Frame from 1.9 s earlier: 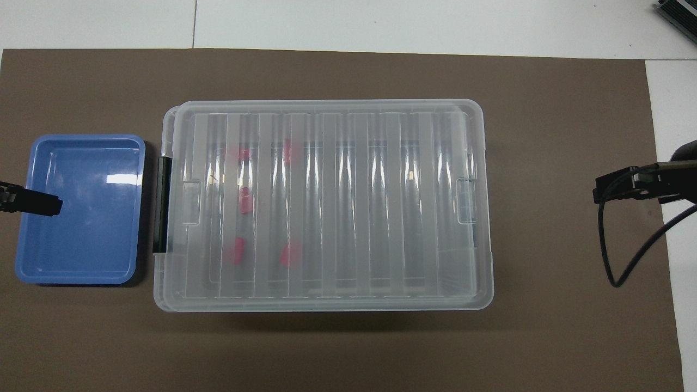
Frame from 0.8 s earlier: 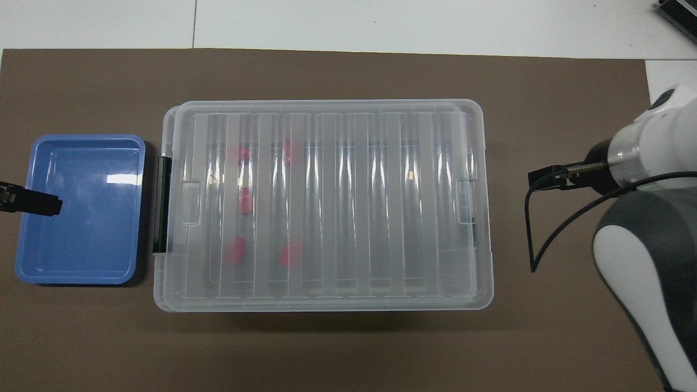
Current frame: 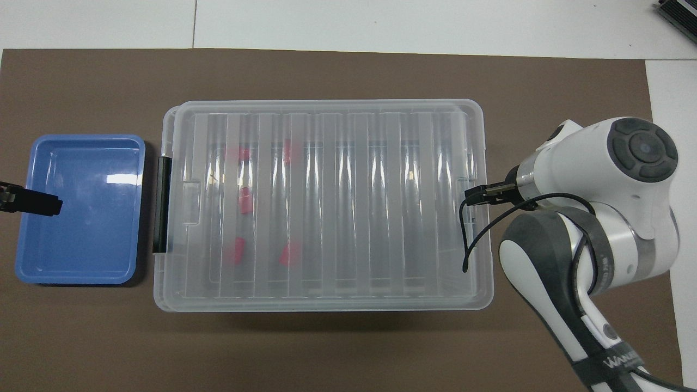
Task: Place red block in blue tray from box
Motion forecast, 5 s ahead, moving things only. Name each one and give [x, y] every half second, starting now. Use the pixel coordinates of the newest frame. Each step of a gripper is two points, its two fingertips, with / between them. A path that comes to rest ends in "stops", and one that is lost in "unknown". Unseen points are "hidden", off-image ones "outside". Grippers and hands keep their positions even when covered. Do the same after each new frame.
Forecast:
clear plastic box lid: [329, 205] [329, 205] [333, 204] [343, 204] [358, 204] [372, 203] [387, 203] [402, 203] [415, 203] [427, 203] [437, 204]
robot's left gripper: [53, 206]/outside [53, 206]/outside [53, 206]/outside [53, 206]/outside [53, 206]/outside [53, 206]/outside [53, 206]/outside [53, 206]/outside [53, 206]/outside [65, 199]/[0, 196] [118, 188]/[55, 195]
robot's right gripper: [519, 195]/[475, 200] [519, 195]/[476, 200] [523, 193]/[480, 198] [535, 191]/[491, 195] [548, 190]/[503, 192] [563, 189]/[518, 190] [575, 190]/[530, 189] [593, 191]/[547, 190] [606, 193]/[560, 192] [619, 195]/[572, 193] [632, 196]/[585, 195]

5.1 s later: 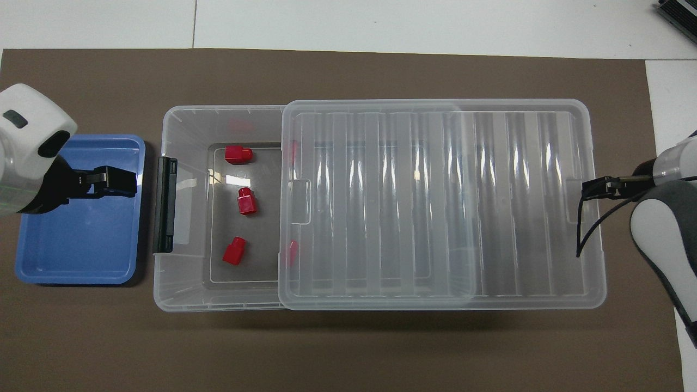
clear plastic box lid: [439, 204] [446, 204] [454, 205] stops
robot's left gripper: [128, 189]/[66, 196] [184, 188]/[131, 202] [235, 192]/[190, 208] [258, 193]/[217, 209] [260, 198]/[222, 213] [263, 200]/[227, 212] [265, 200]/[228, 211] [256, 203]/[238, 208] [249, 201]/[235, 204] [225, 190]/[209, 192] [198, 193]/[179, 194]
robot's right gripper: [633, 196]/[586, 195] [640, 197]/[593, 196] [647, 198]/[600, 197] [650, 198]/[603, 197] [659, 196]/[610, 195] [693, 193]/[637, 192] outside/[651, 198] outside/[642, 198] [694, 200]/[635, 198] stops

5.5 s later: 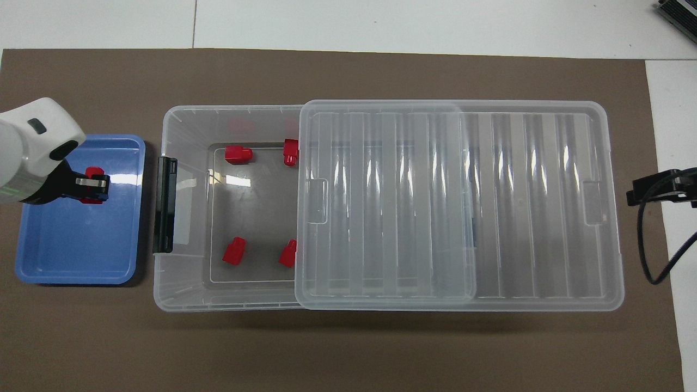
red block: [94, 185] [21, 192] [8, 192] [36, 197] [58, 198] [77, 198] [101, 199] stops
robot's left gripper: [101, 194]/[80, 193] [26, 202]/[6, 199] [10, 202]/outside [43, 202]/[25, 203] [66, 205]/[50, 207] [82, 203]/[67, 205] [108, 201]/[94, 204] [110, 201]/[96, 204] [110, 201]/[96, 203] [113, 202]/[93, 204] [116, 202]/[76, 204]
robot's right gripper: [692, 200]/[633, 199] [689, 199]/[630, 198] [687, 195]/[628, 194] [686, 196]/[627, 195] [686, 196]/[627, 195] [686, 196]/[627, 195] [685, 196]/[627, 195] [677, 187]/[624, 186] [676, 181]/[669, 181] [645, 176]/[644, 176] [622, 177]/[621, 177]

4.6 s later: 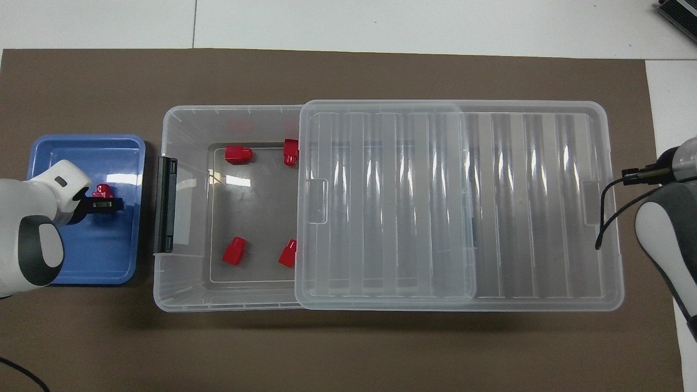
clear plastic box lid: [457, 205] [457, 205] [433, 205] [404, 205] [373, 205] [356, 205] [345, 205] [340, 205] [337, 205] [329, 205] [329, 205]
robot's left gripper: [116, 203]/[91, 205] [113, 200]/[72, 202] [88, 199]/[43, 201] [61, 205]/[9, 206] [59, 196]/[2, 198] [136, 191]/[78, 194] [147, 198]/[90, 202] [140, 202]/[84, 208] [142, 198]/[85, 205] [135, 198]/[78, 207] [135, 196]/[79, 206]
robot's right gripper: [637, 177]/[636, 177] [617, 176]/[617, 176] [591, 174]/[590, 174] [561, 174]/[560, 174] [531, 176]/[530, 176] [514, 178]/[514, 178] [502, 181]/[502, 181] [496, 181]/[496, 181] [495, 182]/[495, 182] [488, 183]/[488, 183] [488, 183]/[488, 183]

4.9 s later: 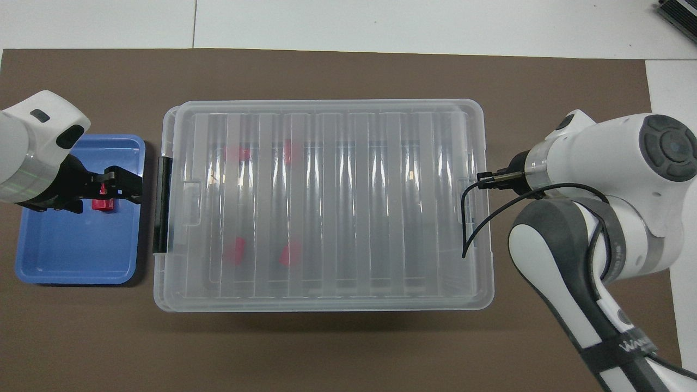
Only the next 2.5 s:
robot's left gripper: [136, 197]/[80, 206] [98, 185]/[41, 185] [85, 171]/[26, 172] [95, 174]/[35, 175] stops
robot's right gripper: [488, 183]/[487, 183] [520, 178]/[519, 178] [608, 190]/[598, 189] [687, 203]/[632, 197] [687, 200]/[628, 196] [684, 200]/[625, 196]

